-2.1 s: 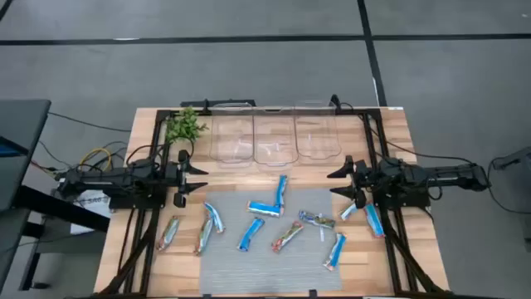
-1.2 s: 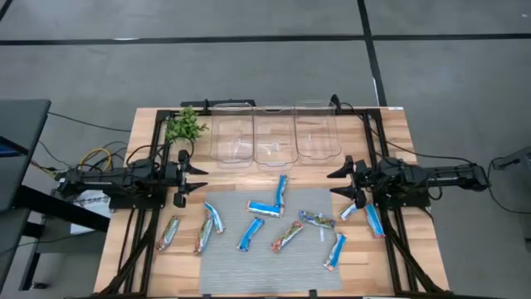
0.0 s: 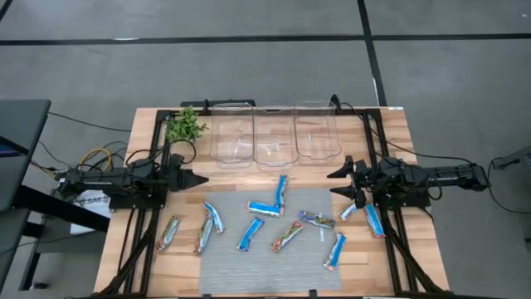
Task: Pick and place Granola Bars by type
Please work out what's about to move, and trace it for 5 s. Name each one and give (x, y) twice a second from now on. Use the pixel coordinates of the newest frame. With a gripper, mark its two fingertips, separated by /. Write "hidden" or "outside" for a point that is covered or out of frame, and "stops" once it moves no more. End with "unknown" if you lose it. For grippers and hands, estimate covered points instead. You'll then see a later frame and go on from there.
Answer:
robot's left gripper: (209, 180)/(208, 181) (206, 179)/(206, 182) (213, 178)/(214, 183) (223, 198)/(220, 205) (231, 198)/(229, 205) (262, 186)/(261, 193) (266, 195)/(263, 205) (263, 203)/(260, 213) (266, 203)/(263, 213) (266, 208)/(265, 210) (270, 206)/(270, 206)

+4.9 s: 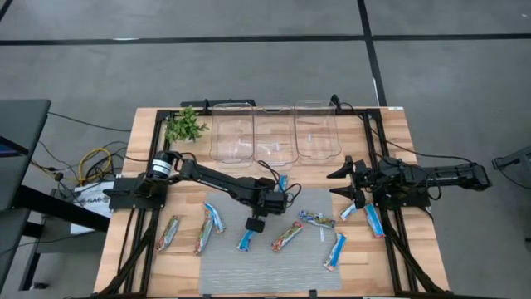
blue granola bar: hidden (292, 192) (307, 168) (299, 143) (283, 96) (277, 118) (271, 140) (273, 147) (275, 154) (276, 158) (276, 158)
robot's left gripper: (267, 207)/(266, 208) (291, 191)/(291, 191) (305, 171)/(305, 172) (299, 142)/(299, 143) (279, 95)/(280, 95) (278, 112)/(278, 113) (271, 142)/(271, 142) (274, 145)/(276, 151) (283, 137)/(286, 145) (304, 117)/(307, 127) (307, 147)/(307, 158)

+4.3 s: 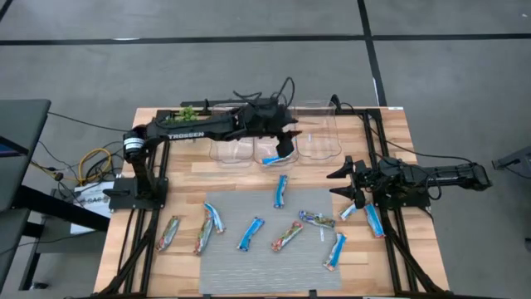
robot's left gripper: (299, 122)/(302, 131) (304, 129)/(306, 140) (307, 180)/(305, 191) (294, 189)/(291, 199) (279, 192)/(272, 197) (282, 190)/(277, 197) (264, 199)/(266, 207) (248, 224)/(252, 230) (245, 229)/(249, 236) (246, 225)/(252, 232) (248, 233)/(254, 240)

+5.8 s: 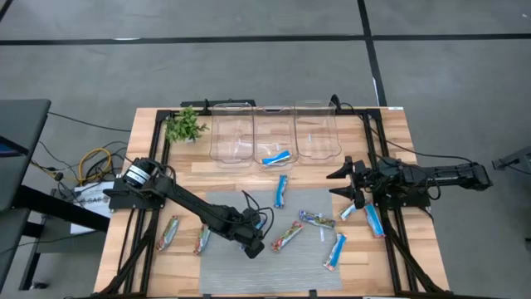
blue granola bar: (252, 233) (256, 234) (278, 235) (301, 236) (304, 191) (302, 135) (308, 123) (315, 126) (317, 132) (316, 140) (314, 148)
robot's left gripper: (249, 233)/(253, 238) (257, 239)/(258, 240) (300, 239)/(300, 241) (307, 239)/(307, 241) (314, 192)/(315, 194) (304, 128)/(305, 128) (309, 124)/(310, 125) (315, 129)/(315, 131) (318, 130)/(318, 132) (317, 128)/(317, 137) (319, 132)/(320, 141)

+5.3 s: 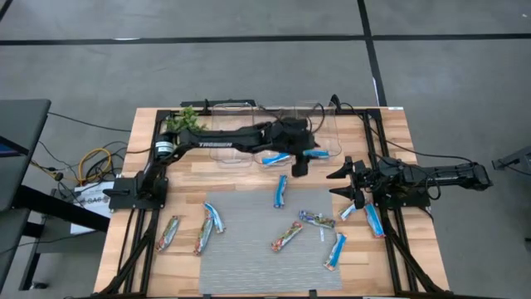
blue granola bar: (280, 191) hidden hidden hidden (280, 191) (280, 191) (280, 191) (280, 190) (295, 180) (312, 161) (321, 139)
robot's left gripper: (320, 148)/(320, 158) (310, 199)/(307, 210) (305, 207)/(304, 217) (279, 188)/(286, 194) (272, 180)/(280, 184) (277, 188)/(284, 192) (276, 190)/(283, 194) (278, 192)/(281, 194) (287, 189)/(289, 190) (312, 161)/(313, 162) (317, 146)/(318, 148)

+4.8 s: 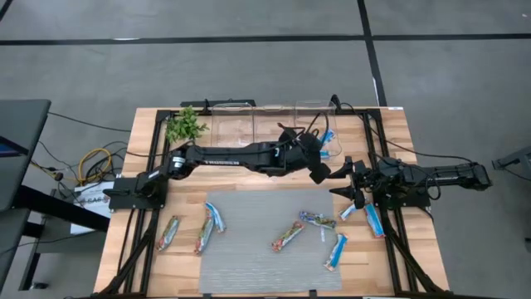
blue granola bar: (323, 143) (318, 133) (305, 100) (312, 101) (322, 113) (322, 116) (319, 122) (319, 124) hidden hidden hidden
robot's left gripper: (317, 147)/(318, 149) (314, 135)/(316, 136) (302, 106)/(303, 107) (309, 109)/(311, 110) (323, 123)/(325, 124) (321, 125)/(322, 126) (319, 123)/(324, 128) (318, 129)/(324, 132) (318, 138)/(324, 142) (329, 145)/(331, 151) (325, 179)/(323, 188)

